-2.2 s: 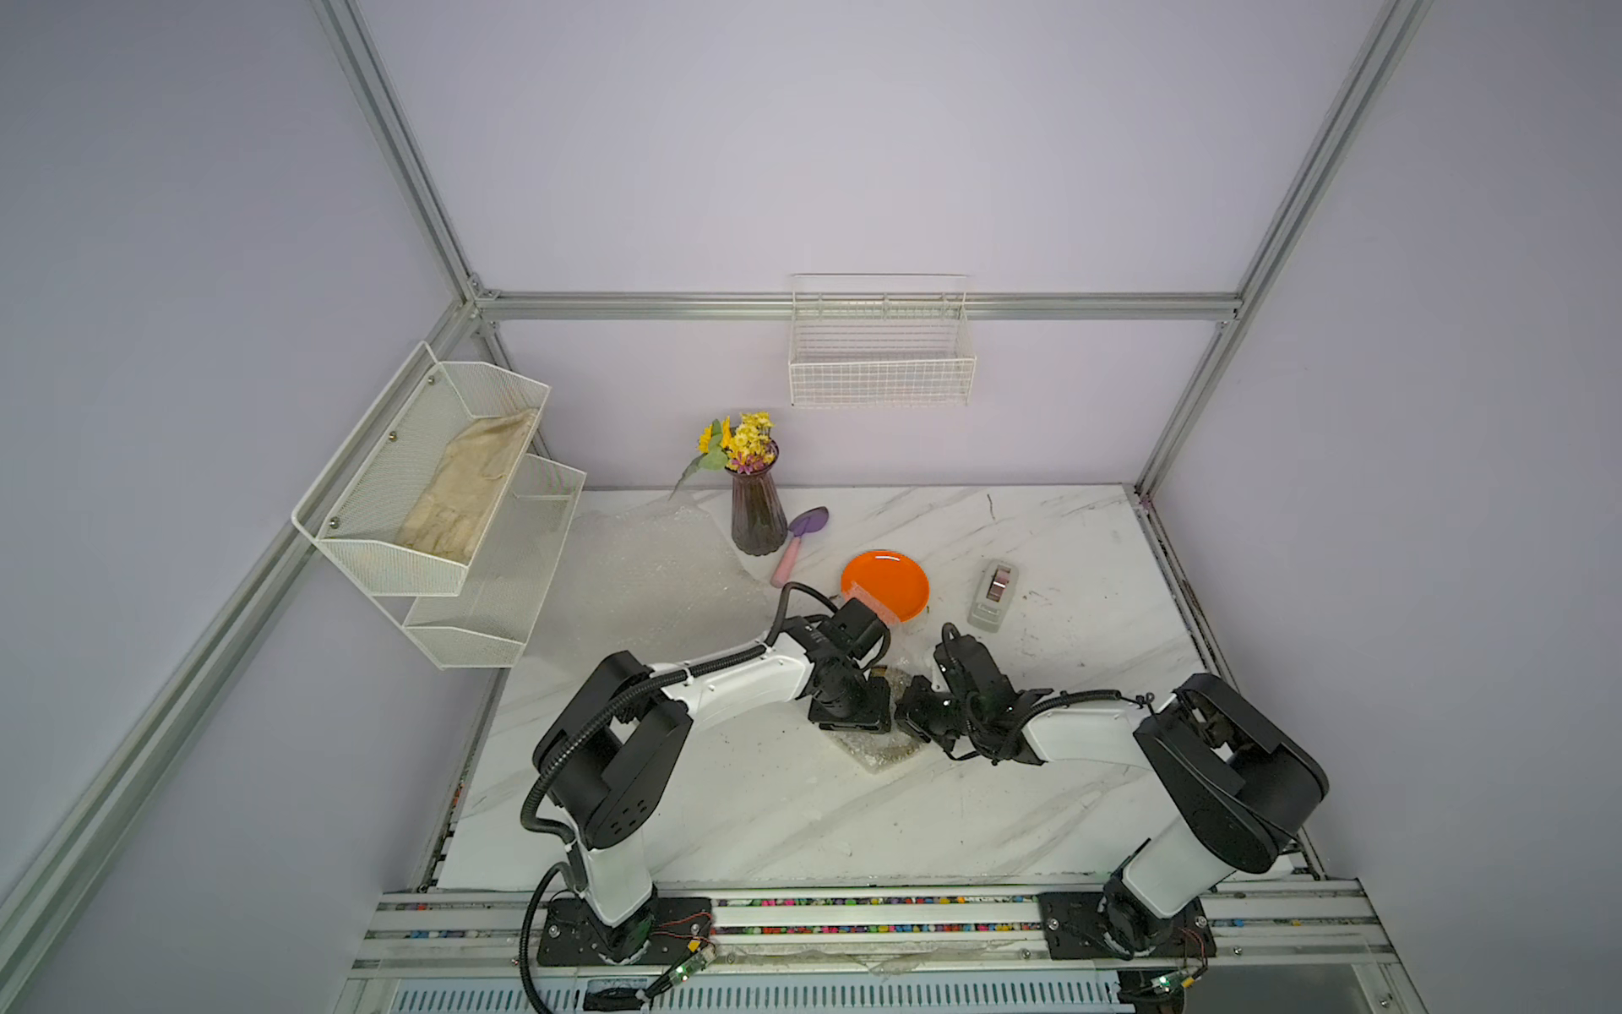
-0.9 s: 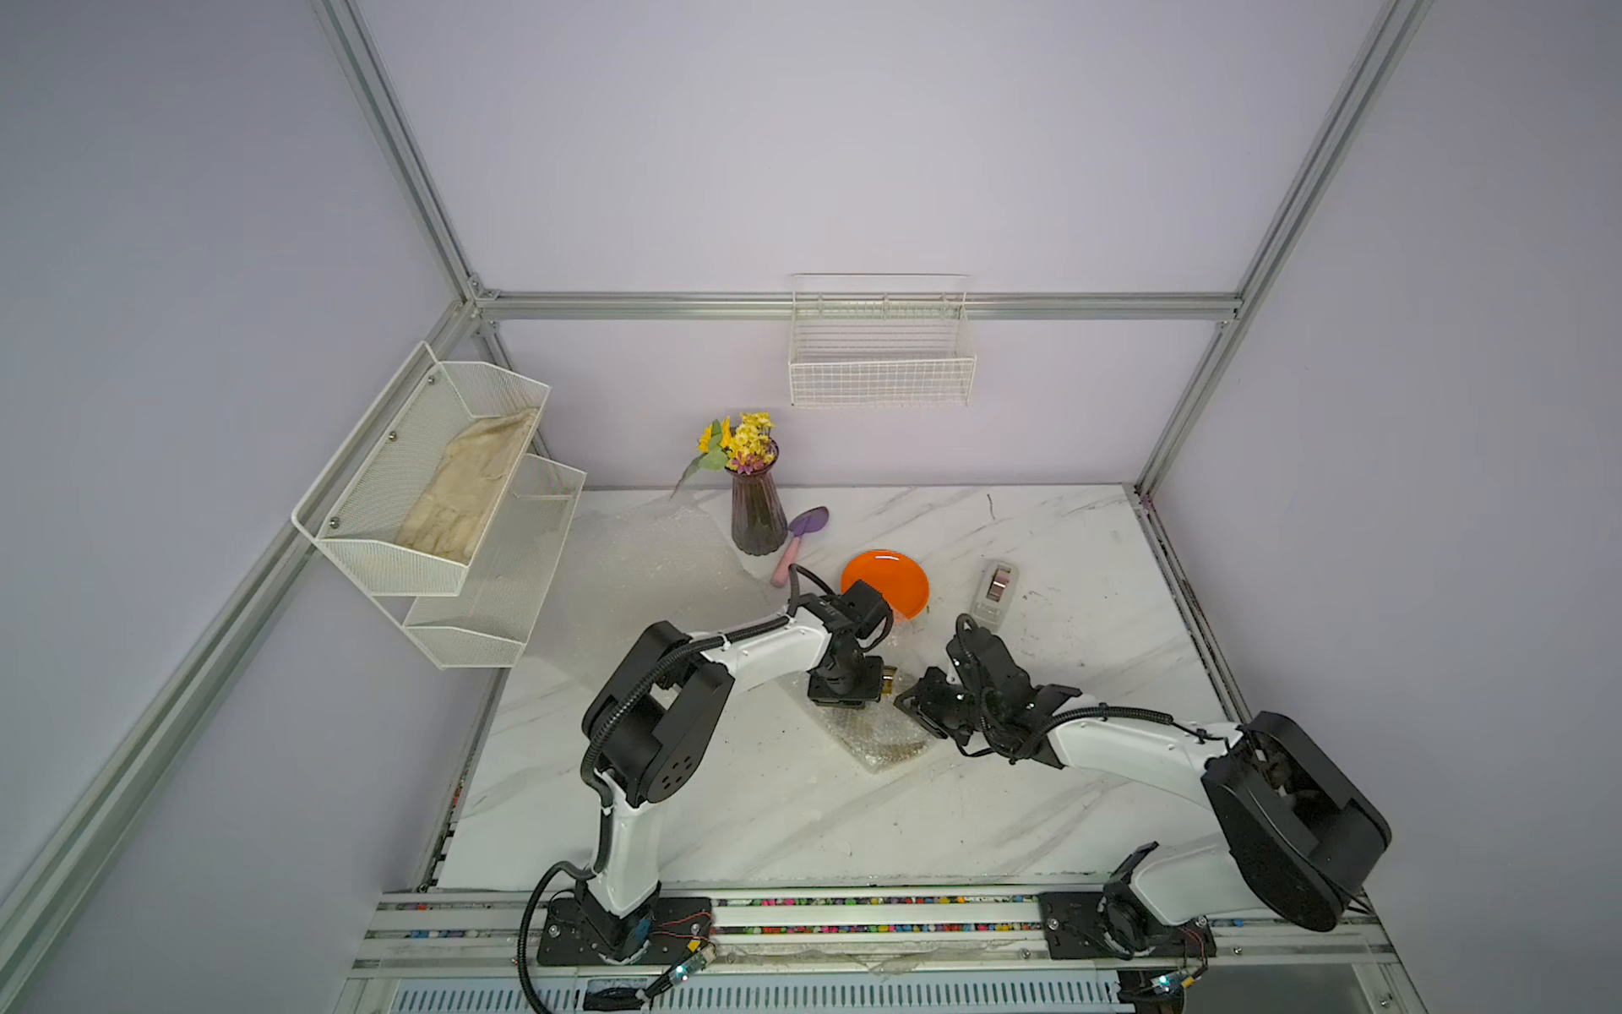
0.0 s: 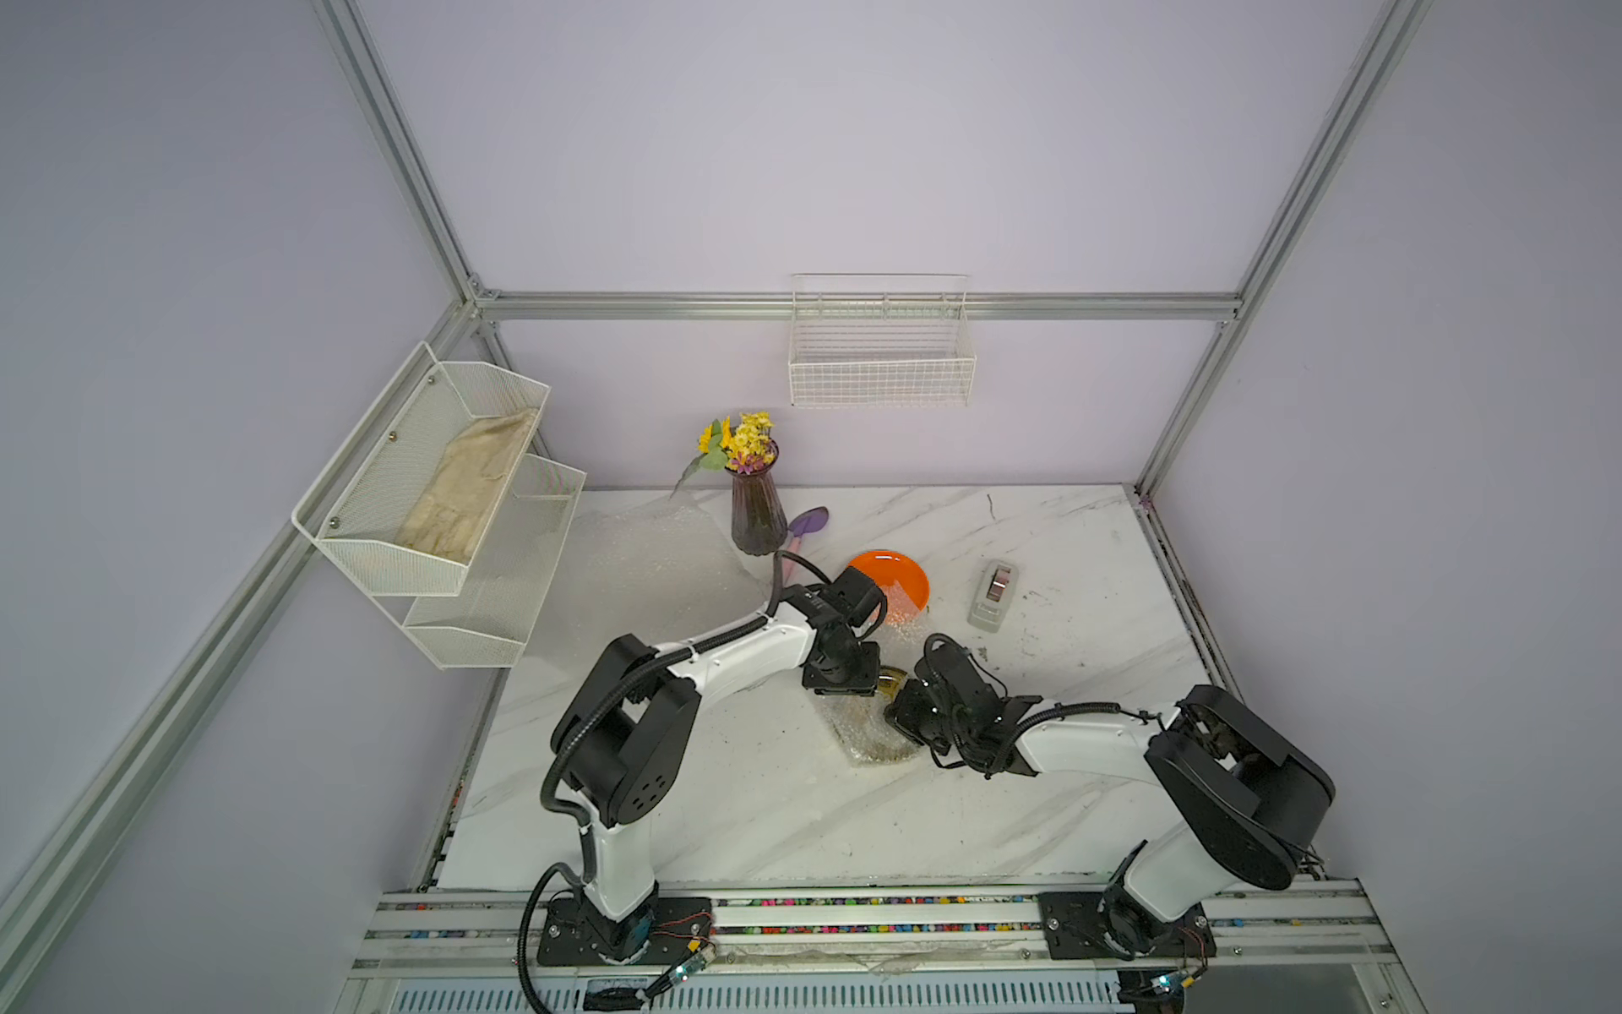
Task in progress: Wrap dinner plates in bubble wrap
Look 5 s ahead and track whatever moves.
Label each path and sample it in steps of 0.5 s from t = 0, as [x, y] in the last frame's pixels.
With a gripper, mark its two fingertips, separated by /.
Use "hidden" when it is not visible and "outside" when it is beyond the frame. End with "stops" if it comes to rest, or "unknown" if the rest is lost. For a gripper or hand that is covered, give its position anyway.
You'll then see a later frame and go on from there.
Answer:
clear bubble wrap sheet: [872, 682] [876, 681] [877, 679] [874, 685] [850, 695] [829, 699] [823, 698] [821, 698] [825, 719] [831, 738] [834, 738]
robot's left gripper: [849, 686]/[873, 686] [874, 693]/[886, 692] [869, 695]/[869, 695] [864, 701]/[866, 701] [836, 731]/[862, 728] [755, 634]/[803, 634] [801, 614]/[821, 611] [820, 626]/[820, 626] [885, 710]/[885, 710] [885, 755]/[885, 755] [891, 755]/[891, 755]

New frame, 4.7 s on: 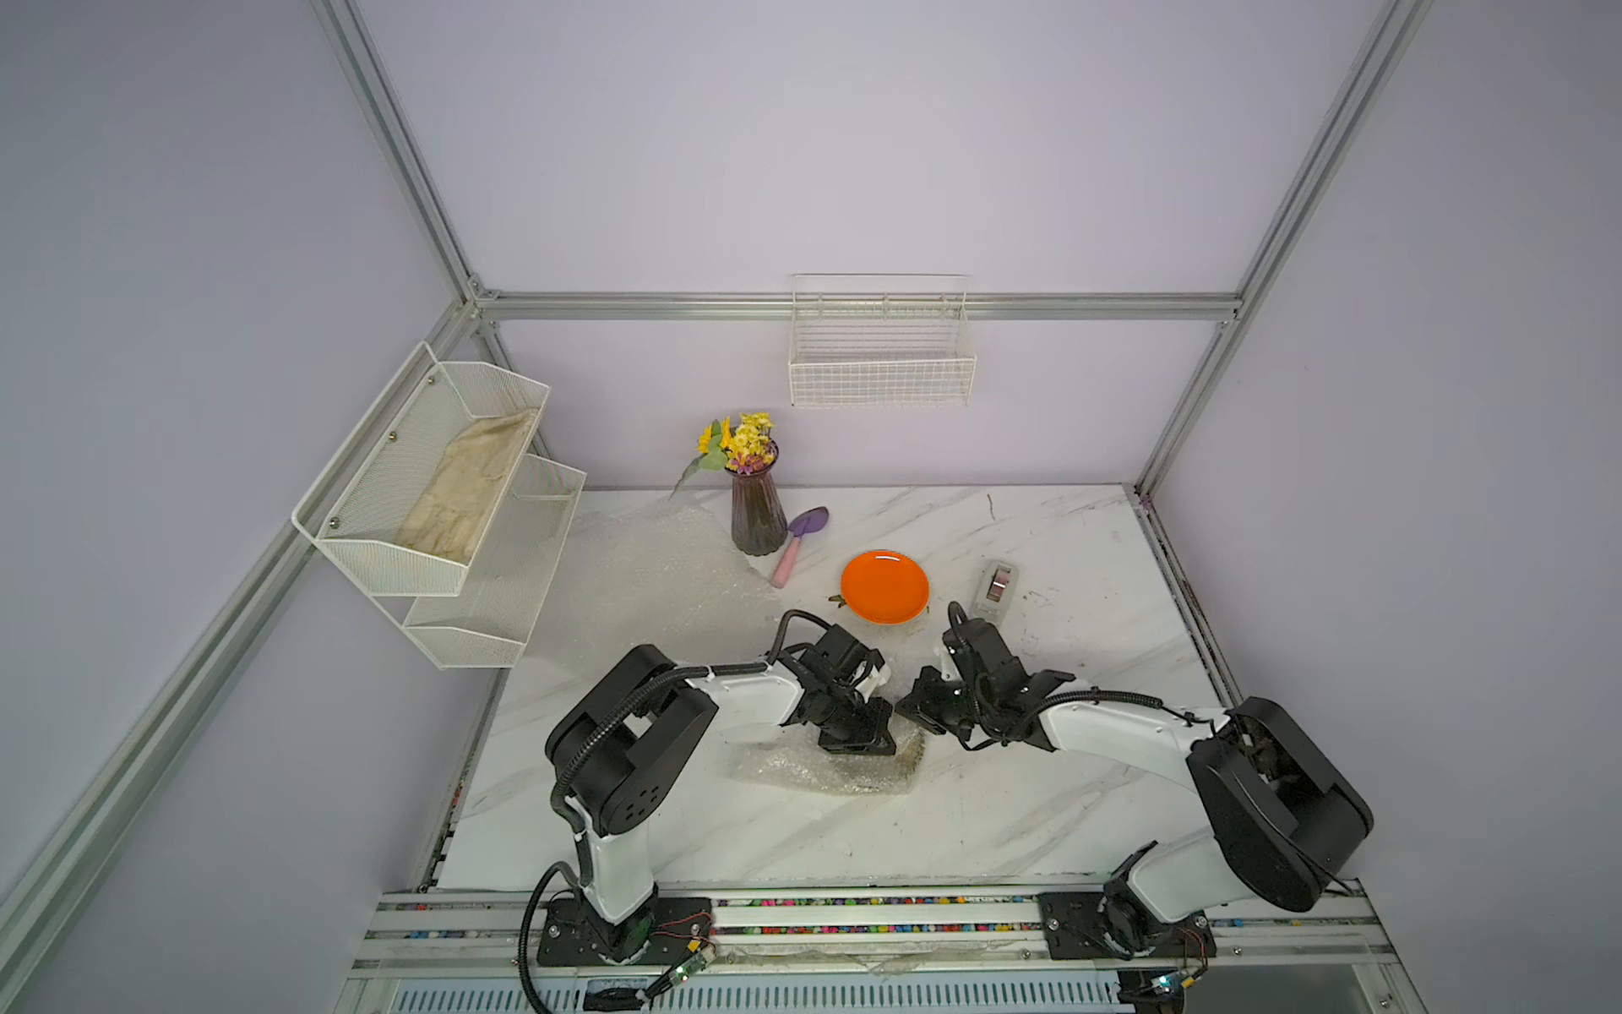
robot's left gripper: [891, 755]/[891, 755] [884, 752]/[893, 753] [839, 739]/[862, 740] [846, 744]/[860, 745] [848, 743]/[861, 743] [850, 744]/[861, 745] [791, 711]/[830, 711] [720, 726]/[772, 711] [768, 696]/[769, 695] [800, 664]/[800, 664] [895, 707]/[895, 707]
robot's right gripper: [896, 710]/[896, 710] [886, 725]/[886, 725] [893, 724]/[893, 724] [888, 706]/[889, 706] [913, 743]/[913, 743] [881, 719]/[882, 719] [896, 748]/[896, 748] [894, 747]/[894, 747] [893, 747]/[893, 747] [862, 752]/[862, 753] [854, 748]/[854, 748]

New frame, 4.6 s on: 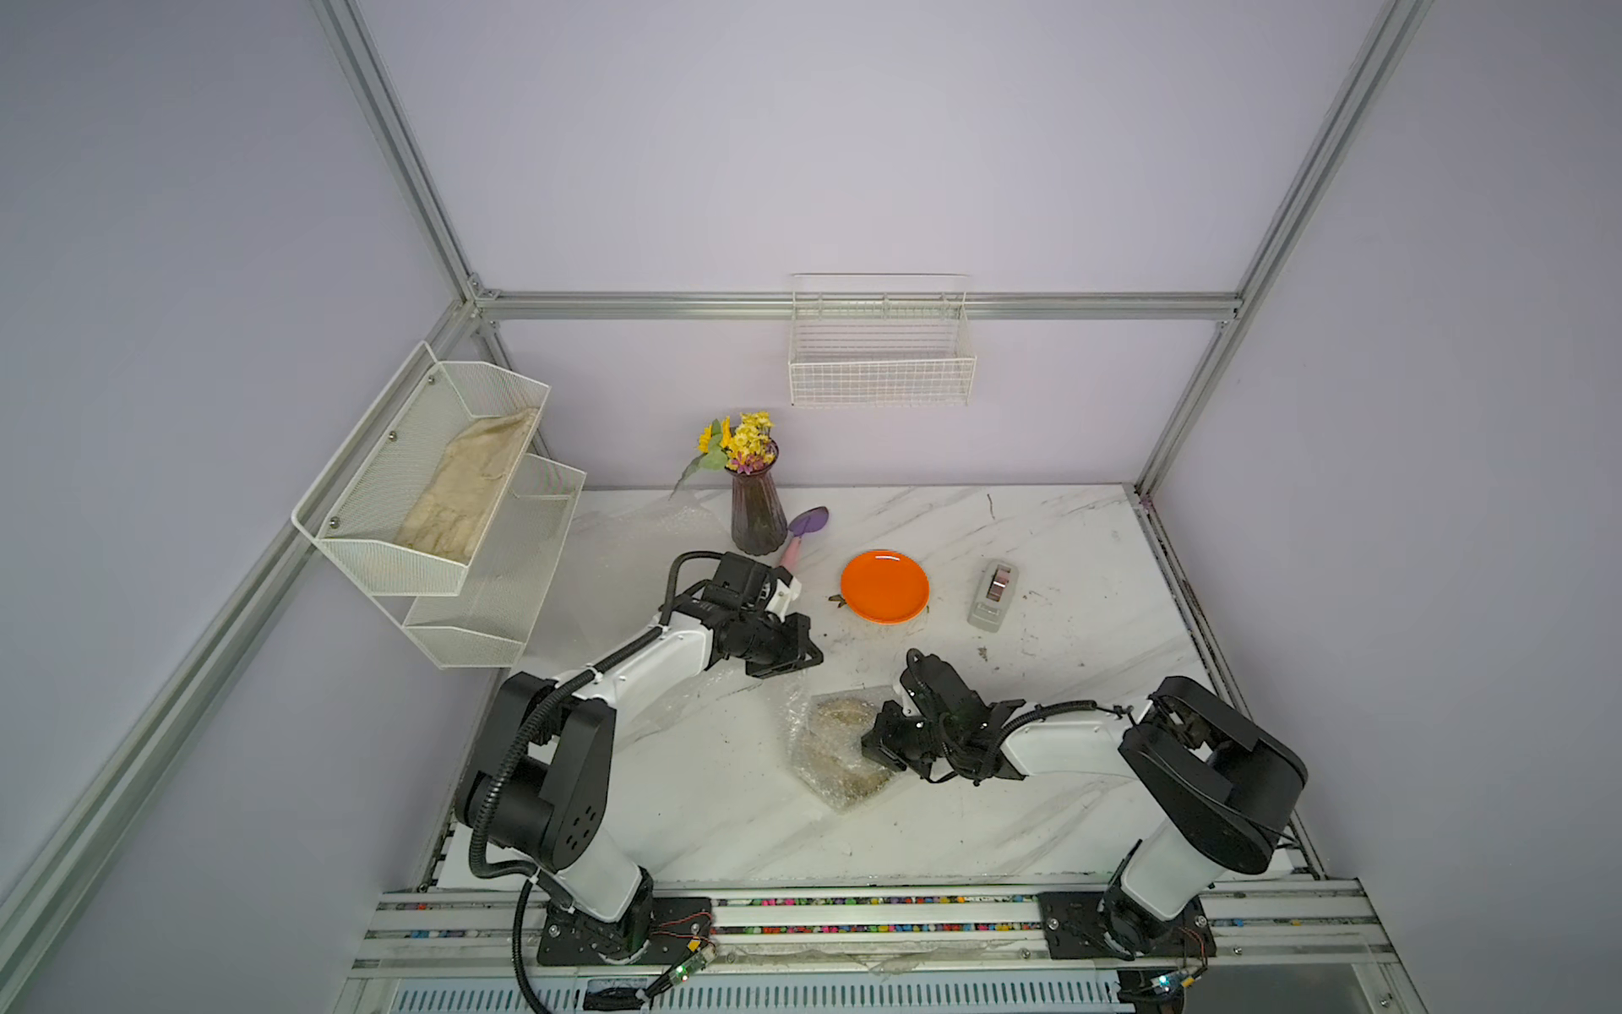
robot's left gripper: [824, 658]/[824, 658] [894, 710]/[894, 710] [768, 687]/[808, 673] [697, 728]/[727, 698] [744, 690]/[744, 690] [844, 717]/[844, 717] [857, 732]/[857, 732] [860, 734]/[860, 734] [870, 755]/[872, 757] stops
robot's right gripper: [858, 750]/[858, 751] [854, 748]/[854, 748] [852, 748]/[852, 748] [851, 748]/[852, 748] [851, 748]/[852, 748] [850, 748]/[851, 748] [861, 746]/[862, 747] [878, 737]/[879, 737] [879, 737]/[880, 737] [886, 722]/[886, 723] [897, 710]/[897, 710]

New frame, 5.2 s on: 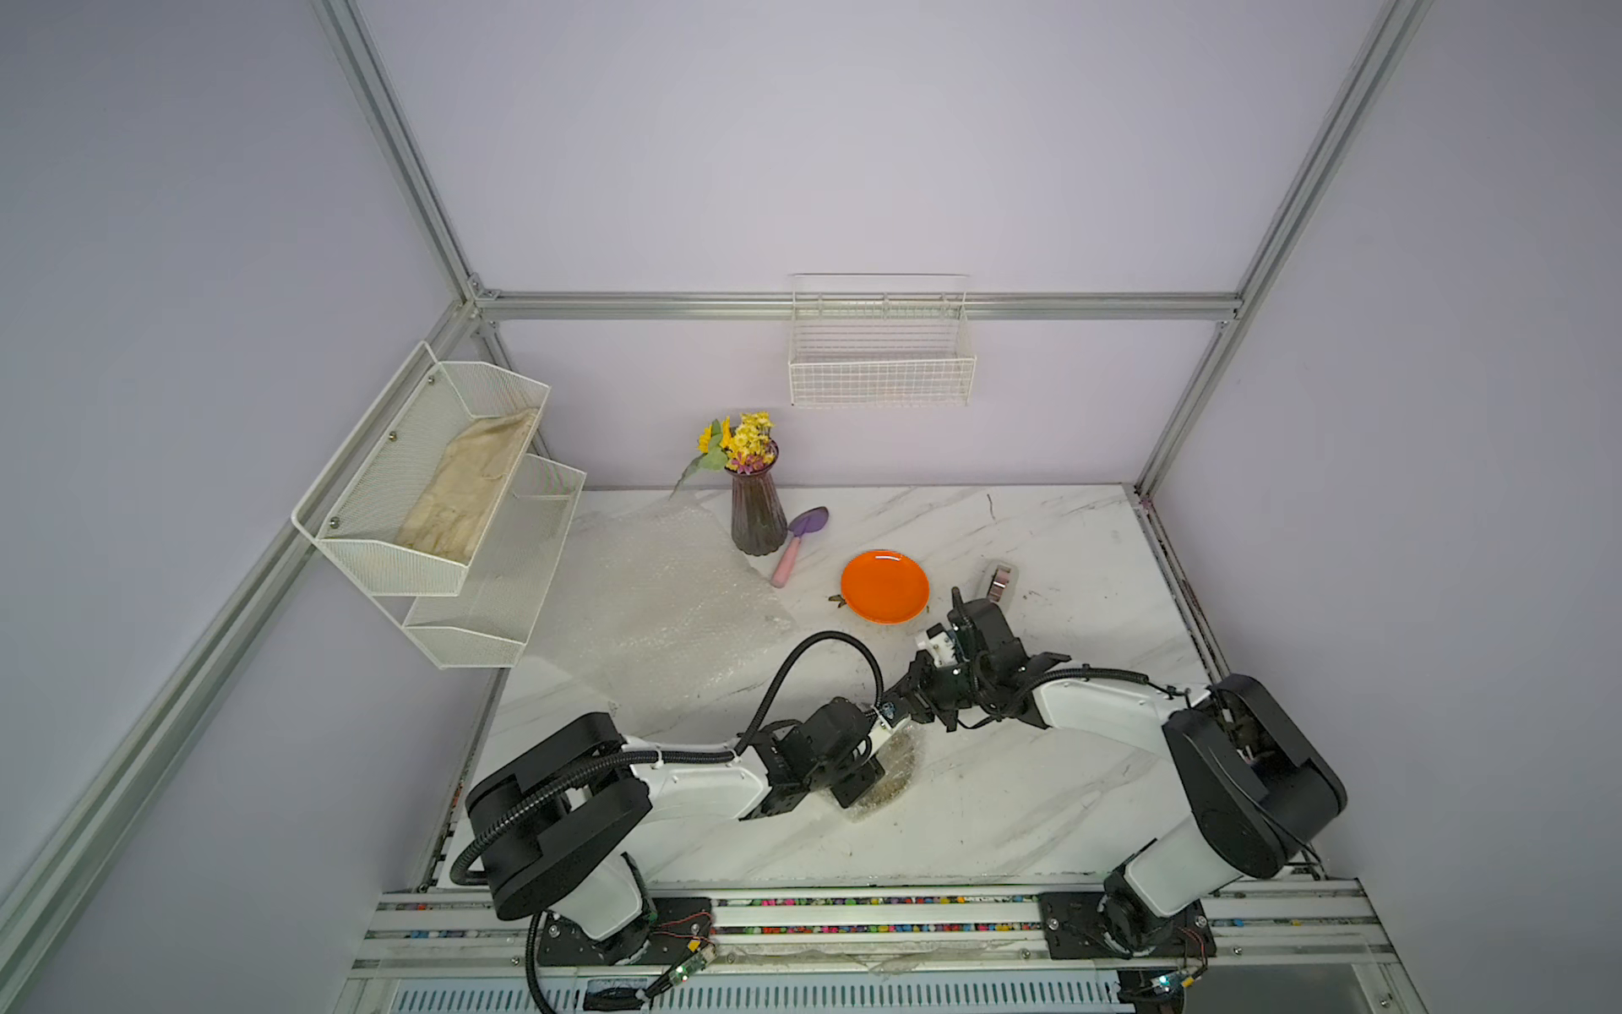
robot's left gripper: [875, 755]/[875, 755] [869, 749]/[880, 767] [826, 725]/[849, 735] [858, 751]/[873, 752] [859, 752]/[875, 753] [857, 748]/[877, 750] [886, 752]/[893, 751] stops
robot's right gripper: [876, 705]/[877, 705] [880, 741]/[881, 742] [884, 741]/[884, 741] [898, 732]/[898, 732] [889, 742]/[890, 743] [909, 750]/[909, 751] [900, 745]/[900, 746] [924, 694]/[929, 696] [1014, 589]/[1023, 603] [999, 600]/[1004, 613] [999, 590]/[1004, 602]

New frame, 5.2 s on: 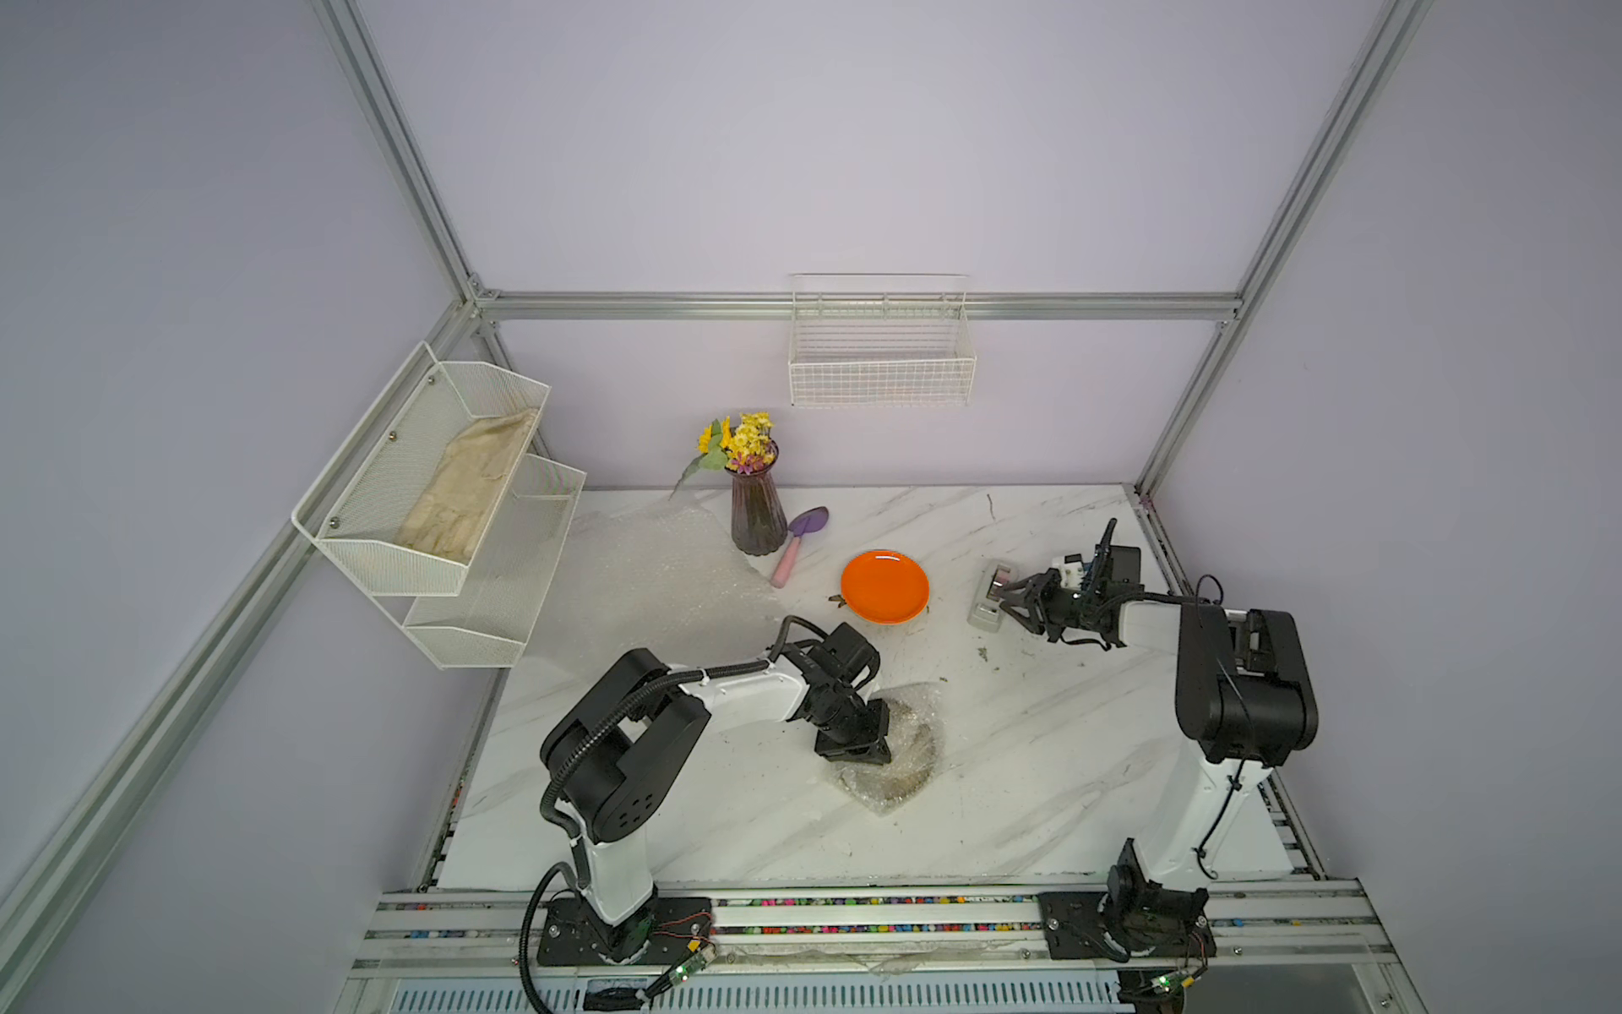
robot's right gripper: [995, 591]/[999, 603] [990, 594]/[993, 604] [989, 599]/[989, 599] [990, 598]/[990, 598] [970, 667]/[970, 667] [958, 692]/[959, 698] [985, 637]/[994, 659] [985, 617]/[990, 632] [983, 619]/[985, 626] [979, 622]/[979, 622] [985, 634]/[985, 634]

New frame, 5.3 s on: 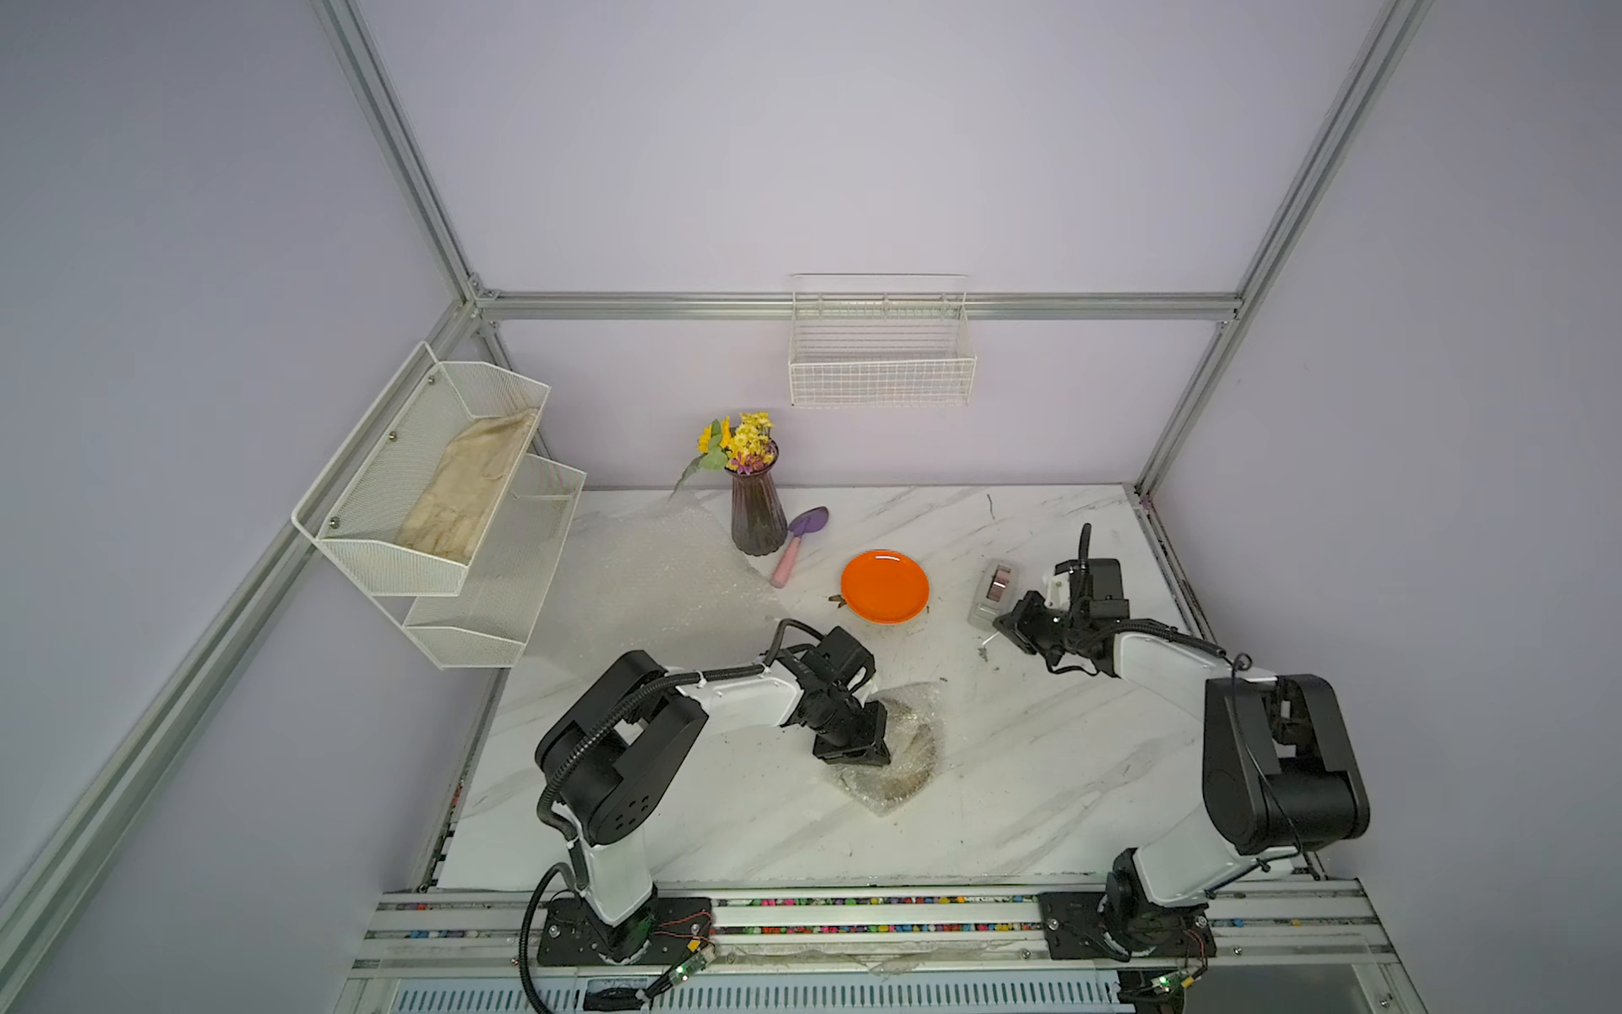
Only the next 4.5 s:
robot's right gripper: [995, 623]/[995, 623] [999, 643]/[999, 643] [970, 724]/[971, 724] [895, 744]/[896, 744] [881, 714]/[882, 714] [909, 725]/[910, 725] [942, 766]/[942, 766] [952, 787]/[952, 787] [899, 754]/[899, 754] [884, 715]/[884, 715]

